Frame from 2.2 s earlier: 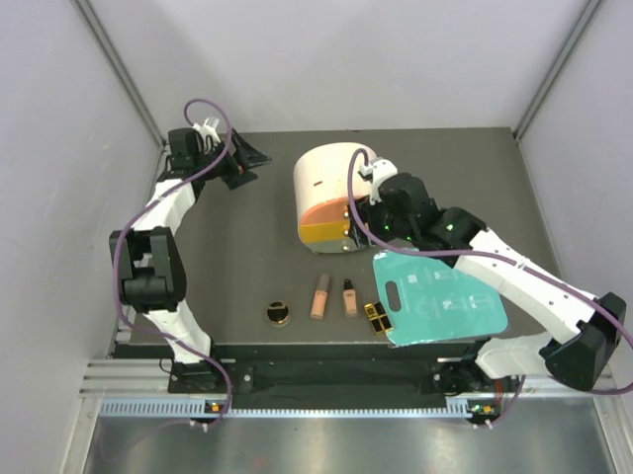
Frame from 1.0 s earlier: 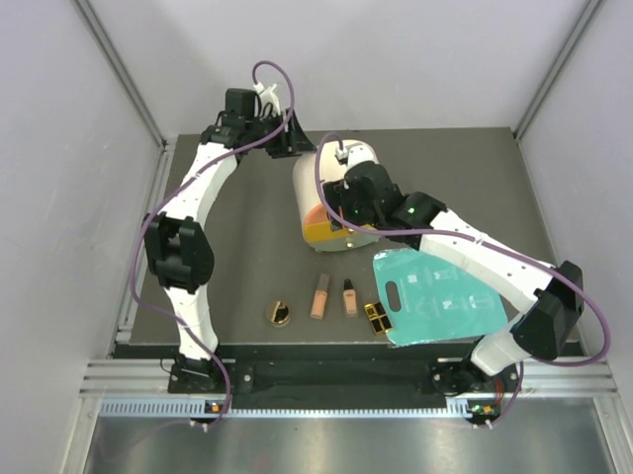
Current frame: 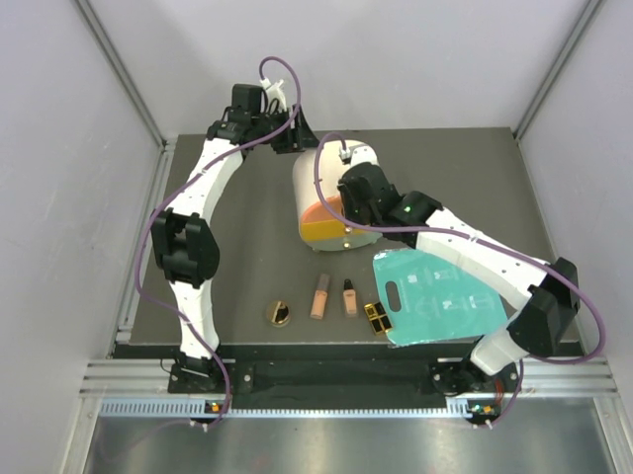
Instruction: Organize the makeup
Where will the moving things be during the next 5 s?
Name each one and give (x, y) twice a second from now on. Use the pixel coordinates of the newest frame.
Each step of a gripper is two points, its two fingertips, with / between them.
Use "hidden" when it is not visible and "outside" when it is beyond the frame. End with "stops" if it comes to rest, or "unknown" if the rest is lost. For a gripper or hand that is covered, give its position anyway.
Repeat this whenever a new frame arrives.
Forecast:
orange drawer with gold knob: (341, 199) (342, 202) (347, 214) (352, 226) stops
robot's left gripper: (308, 148)/(322, 145) (308, 149)/(323, 146) (308, 150)/(324, 146) (308, 150)/(324, 146) (308, 151)/(324, 147) (307, 152)/(324, 148) (304, 151)/(324, 146) (285, 145)/(310, 137) (274, 137)/(299, 128) (269, 138)/(296, 126) (264, 146)/(292, 135)
robot's right gripper: (345, 211)/(351, 209) (347, 215)/(353, 213) (351, 226)/(357, 224) (356, 249)/(362, 247) (352, 249)/(366, 245) (358, 258)/(385, 251) (379, 288)/(405, 278) (367, 298)/(392, 285) (352, 298)/(376, 285) (361, 318)/(384, 306) (349, 313)/(368, 304)

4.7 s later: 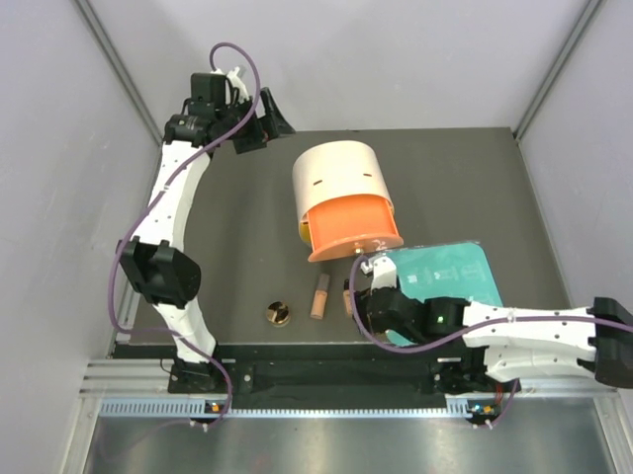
foundation bottle with black cap: (349, 298) hidden hidden hidden hidden hidden (333, 242) (365, 208) (354, 204) (363, 212) (368, 222)
robot's left gripper: (267, 143)/(294, 132) (264, 153)/(291, 143) (265, 155)/(292, 145) (264, 156)/(292, 146) (264, 156)/(291, 146) (265, 159)/(292, 148) (267, 159)/(294, 149) (272, 167)/(299, 158) stops
robot's right gripper: (354, 315)/(376, 305) (337, 312)/(356, 303) (333, 308)/(351, 300) (342, 310)/(360, 303) (340, 318)/(349, 313) (343, 326)/(352, 318) (339, 260)/(350, 252) (355, 212)/(365, 207) (360, 215)/(369, 208) (369, 223)/(378, 216) (370, 224)/(391, 209)

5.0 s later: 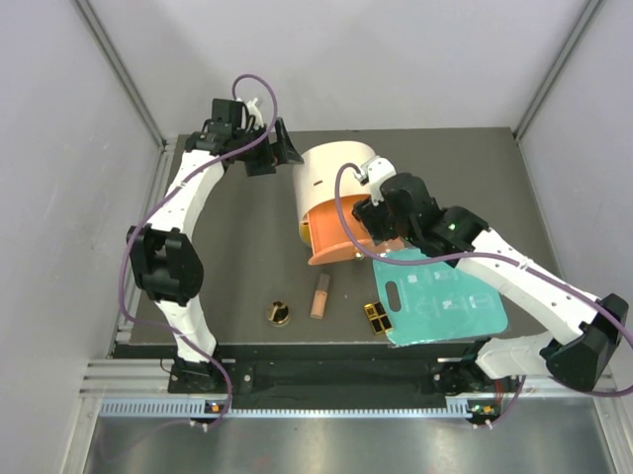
robot's left gripper: (276, 170)/(302, 160) (278, 162)/(303, 152) (278, 162)/(303, 152) (272, 164)/(299, 156) (270, 177)/(297, 170) (269, 184)/(296, 177) stops
robot's right gripper: (370, 224)/(392, 209) (360, 204)/(388, 187) (325, 272)/(347, 253) (322, 307)/(344, 293) (302, 327)/(324, 314) (299, 320)/(323, 309) (300, 318)/(323, 308) (320, 317)/(337, 311) (317, 314)/(335, 307) (305, 308)/(323, 301) (307, 307)/(324, 301)

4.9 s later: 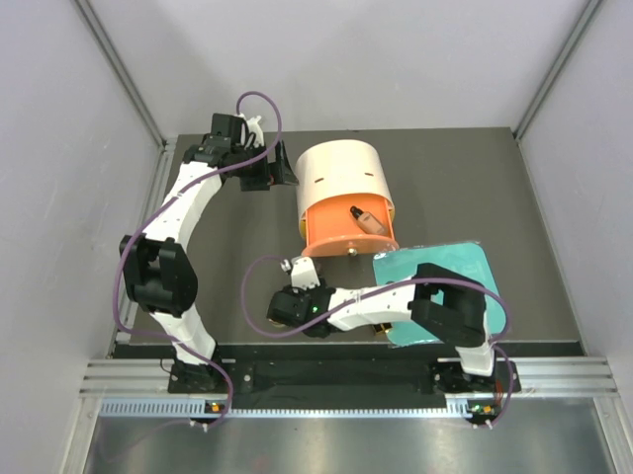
peach makeup tube with grey cap: (315, 286) (315, 286) (319, 286) (332, 293) (340, 296) (357, 302) (359, 304) hidden hidden hidden hidden
robot's left gripper: (271, 187)/(298, 182) (269, 186)/(297, 181) (256, 170)/(287, 164) (260, 215)/(288, 210) (259, 187)/(288, 182) (271, 161)/(299, 155) (293, 159)/(321, 156) (298, 166)/(326, 164) (297, 168)/(325, 167) (300, 170)/(329, 170) (300, 173)/(329, 173)
robot's right gripper: (304, 306)/(321, 300) (323, 318)/(340, 309) (320, 295)/(341, 279) (343, 172)/(344, 172) (347, 197)/(350, 196) (340, 281)/(344, 278) (351, 321)/(362, 314) (343, 331)/(362, 319) (343, 324)/(362, 311) (342, 320)/(359, 308) (336, 318)/(355, 304)

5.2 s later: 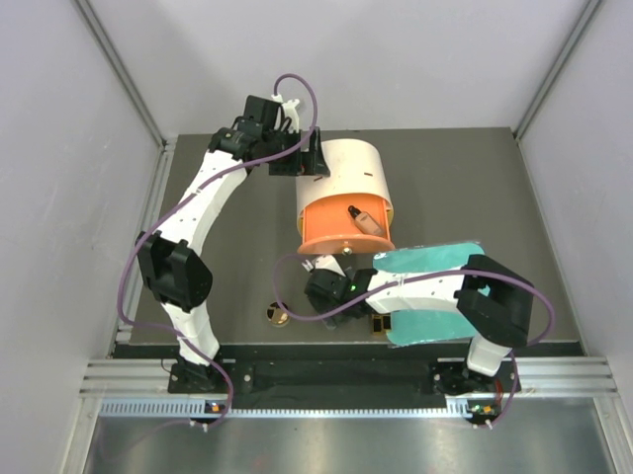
peach makeup tube with grey cap: hidden (345, 297) hidden hidden hidden (335, 289) hidden hidden hidden (339, 236) (337, 241)
robot's right gripper: (333, 319)/(356, 302) (329, 318)/(354, 300) (327, 312)/(340, 303) (331, 313)/(339, 307) (352, 325)/(359, 316) (335, 280)/(343, 270) (338, 226)/(347, 216) (357, 213)/(366, 205) (350, 221)/(359, 212) (346, 225)/(363, 208) (357, 210)/(357, 209)

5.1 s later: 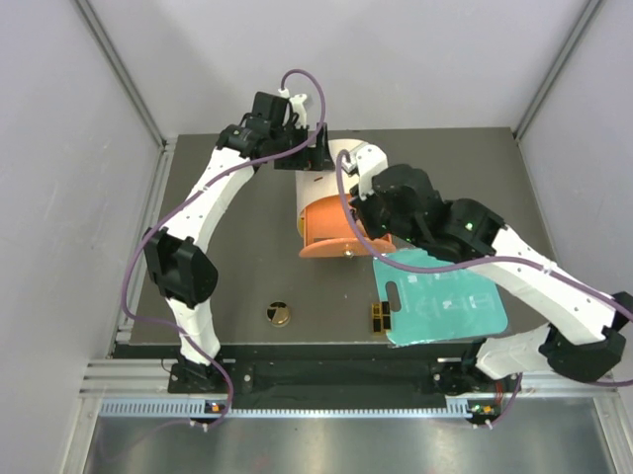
orange drawer with gold knob: (346, 226) (346, 226) (346, 224) (347, 211) (344, 197) (342, 195) (342, 195) (342, 195) (342, 193) stops
robot's right gripper: (356, 212)/(357, 212) (345, 281)/(345, 281) (348, 268)/(349, 267) (356, 236)/(356, 235) (353, 209)/(353, 209) (358, 216)/(362, 215) (341, 250)/(355, 246) (339, 250)/(356, 244) (338, 228)/(355, 222) (337, 227)/(352, 221) (344, 222)/(349, 220)

